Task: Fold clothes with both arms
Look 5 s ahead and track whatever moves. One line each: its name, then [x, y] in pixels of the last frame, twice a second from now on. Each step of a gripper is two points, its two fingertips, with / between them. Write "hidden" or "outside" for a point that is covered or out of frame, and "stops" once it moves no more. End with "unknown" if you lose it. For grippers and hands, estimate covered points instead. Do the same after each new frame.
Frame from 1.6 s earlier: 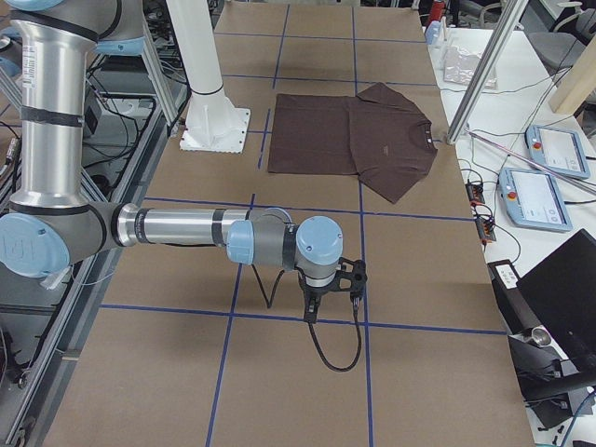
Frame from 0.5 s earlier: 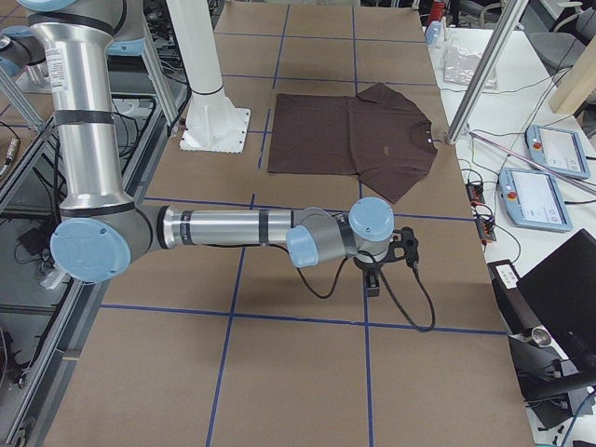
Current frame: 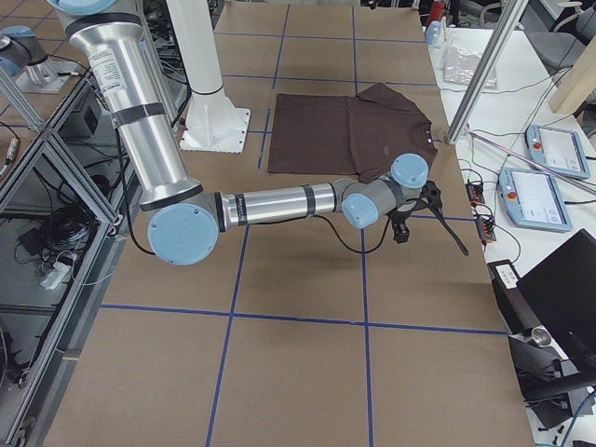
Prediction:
robot's left gripper: [377, 3]/[372, 10] [382, 7]/[377, 14] [383, 13]/[379, 20] [383, 14]/[380, 21] [383, 14]/[379, 21] [383, 13]/[379, 20] [383, 14]/[380, 21] [383, 14]/[380, 21] [383, 13]/[380, 20] [384, 12]/[381, 20] [384, 27]/[381, 35]
robot's right gripper: [388, 212]/[396, 238] [392, 188]/[395, 210] [387, 186]/[389, 207] [389, 187]/[392, 206] [391, 190]/[394, 205] [392, 195]/[394, 202] [396, 191]/[396, 194] [400, 174]/[400, 174] [401, 140]/[401, 140] [393, 134]/[394, 136] [389, 125]/[393, 141]

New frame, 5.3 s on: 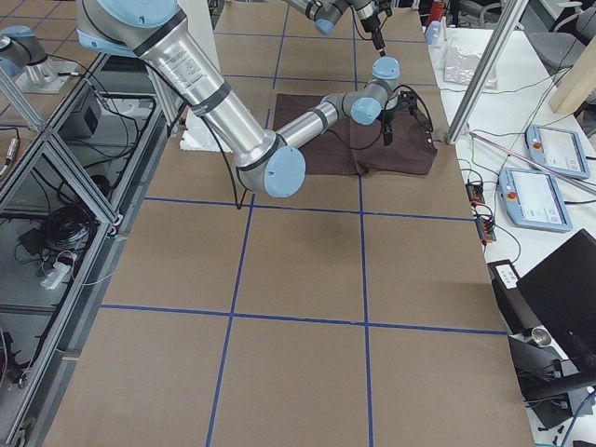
robot's left gripper: [383, 48]/[383, 56] [385, 61]/[387, 70] [380, 73]/[383, 83] [378, 77]/[380, 87] [378, 79]/[380, 87] [378, 81]/[380, 86] [378, 82]/[380, 87] [379, 84]/[379, 85] [380, 85]/[380, 85] [381, 83]/[381, 83] [382, 107]/[382, 107]
robot's right gripper: [383, 126]/[386, 144] [376, 131]/[379, 151] [376, 133]/[379, 152] [376, 134]/[379, 153] [376, 134]/[379, 153] [376, 134]/[379, 154] [376, 136]/[378, 155] [376, 136]/[379, 156] [376, 137]/[379, 156] stops

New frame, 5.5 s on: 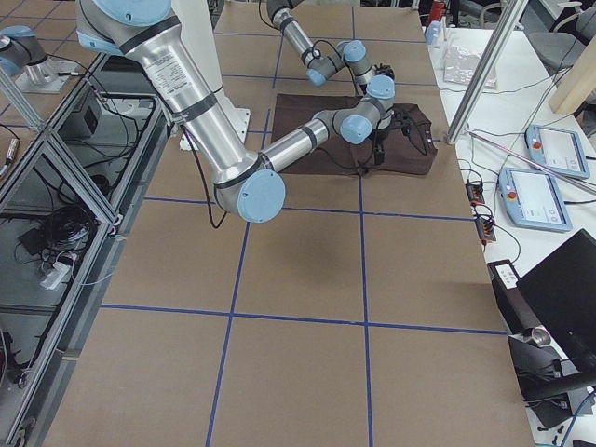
robot's left gripper: [383, 115]/[384, 116] [374, 105]/[378, 112] [356, 86]/[357, 92] [348, 73]/[348, 78] stops
robot's right gripper: [374, 144]/[377, 164] [372, 145]/[375, 164] [348, 153]/[349, 172] [310, 152]/[309, 170] [288, 152]/[286, 170] [281, 156]/[278, 174] [274, 159]/[271, 176] [270, 161]/[267, 176] [267, 164]/[264, 177] [267, 165]/[265, 177] [268, 170]/[268, 172]

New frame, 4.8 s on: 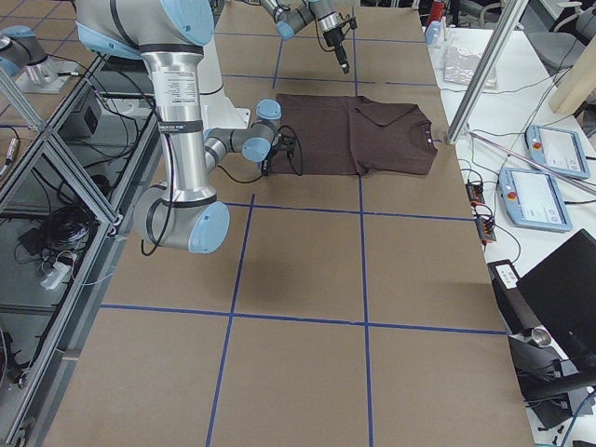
robot's left gripper: [347, 70]/[347, 74] [347, 71]/[347, 75] [345, 71]/[345, 75] [317, 77]/[319, 82] [290, 85]/[294, 93] [277, 90]/[282, 100] [276, 92]/[280, 102] [276, 94]/[280, 102] [278, 95]/[281, 101] [279, 97]/[279, 97] [276, 88]/[276, 88]
robot's right gripper: [267, 167]/[266, 175] [270, 171]/[270, 171] [273, 166]/[273, 166] [276, 157]/[276, 157] [279, 151]/[279, 152] [281, 150]/[281, 150] [282, 150]/[282, 150] [282, 149]/[282, 150] [282, 149]/[282, 149] [282, 149]/[282, 149] [275, 144]/[275, 144]

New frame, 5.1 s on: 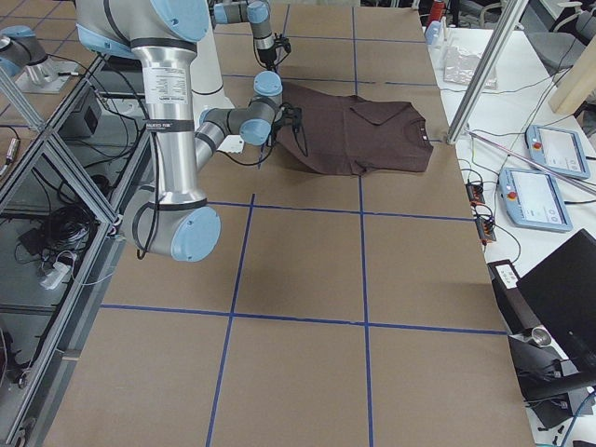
dark brown T-shirt: [347, 132] [343, 133] [339, 134] [338, 135] [346, 135] [353, 134] [357, 135] stops
robot's left gripper: [275, 87]/[275, 88] [258, 78]/[258, 79] [260, 75]/[260, 75] [297, 69]/[297, 70] [333, 68]/[333, 69] [356, 80]/[357, 81] [371, 84]/[372, 84] [374, 85]/[375, 86] [374, 84]/[376, 88] [371, 80]/[375, 90] [370, 80]/[374, 89]
robot's right gripper: [274, 143]/[274, 144] [251, 139]/[251, 139] [264, 136]/[264, 137] [312, 137]/[312, 137] [352, 142]/[352, 143] [376, 145]/[376, 145] [386, 150]/[386, 150] [393, 148]/[393, 148] [393, 148]/[393, 151] [384, 146]/[381, 162] [351, 155]/[347, 174]

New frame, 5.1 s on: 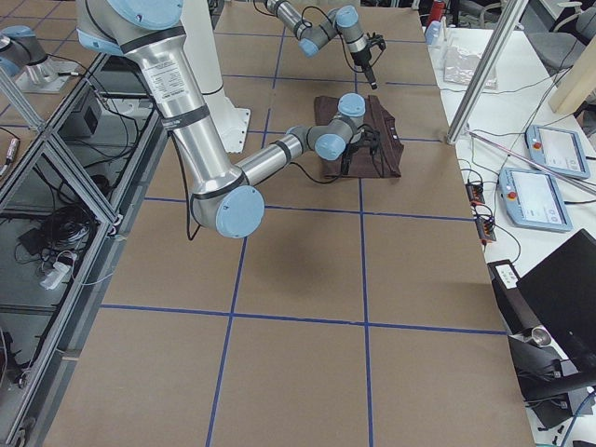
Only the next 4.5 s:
dark brown T-shirt: [359, 138] [359, 138] [359, 138] [359, 138] [339, 147] [320, 156] [301, 165] stops
robot's left gripper: [370, 80]/[374, 89] [370, 80]/[374, 89] [369, 80]/[373, 89] [369, 80]/[373, 89] [369, 80]/[373, 89] [369, 79]/[373, 88] [364, 79]/[368, 87] [330, 99]/[335, 107] [301, 108]/[308, 117] [295, 111]/[302, 120]
robot's right gripper: [348, 154]/[344, 173] [333, 157]/[328, 175] [333, 165]/[329, 181] [332, 172]/[331, 176] [318, 173]/[318, 173] [263, 183]/[263, 184] [239, 174]/[237, 182] [272, 150]/[266, 170] [291, 140]/[285, 161] [295, 140]/[288, 161]

